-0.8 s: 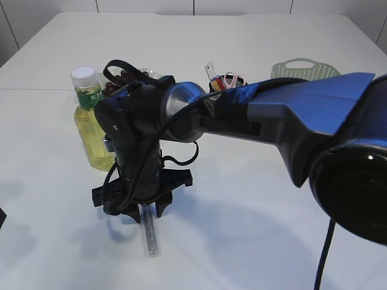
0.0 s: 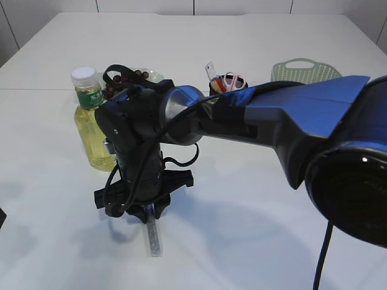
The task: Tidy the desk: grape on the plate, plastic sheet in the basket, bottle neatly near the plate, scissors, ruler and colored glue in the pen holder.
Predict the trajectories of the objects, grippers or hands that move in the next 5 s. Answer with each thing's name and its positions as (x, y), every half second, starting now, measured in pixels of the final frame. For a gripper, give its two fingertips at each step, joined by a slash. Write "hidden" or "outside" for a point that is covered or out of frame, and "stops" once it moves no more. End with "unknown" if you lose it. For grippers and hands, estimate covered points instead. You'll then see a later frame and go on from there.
silver glitter glue tube: (152, 230) (154, 230) (182, 187) (225, 111) (237, 54) (231, 40) (229, 54) (227, 59) (228, 95) (229, 106) (229, 106)
robot's right gripper: (145, 215)/(158, 212) (149, 214)/(154, 212) (176, 176)/(181, 175) (230, 102)/(234, 103) (234, 45)/(237, 47) (227, 35)/(229, 35) (223, 48)/(226, 47) (223, 55)/(225, 54) (221, 57)/(227, 55) (221, 64)/(228, 64) (293, 52)/(305, 50)

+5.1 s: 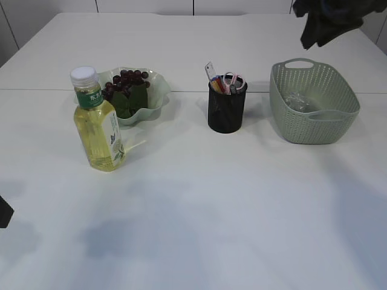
robot's left gripper: outside/(5, 221) outside/(5, 220) outside outside outside stops
robot's right gripper: (306, 44)/(318, 43) (349, 8)/(375, 6) outside outside outside stops

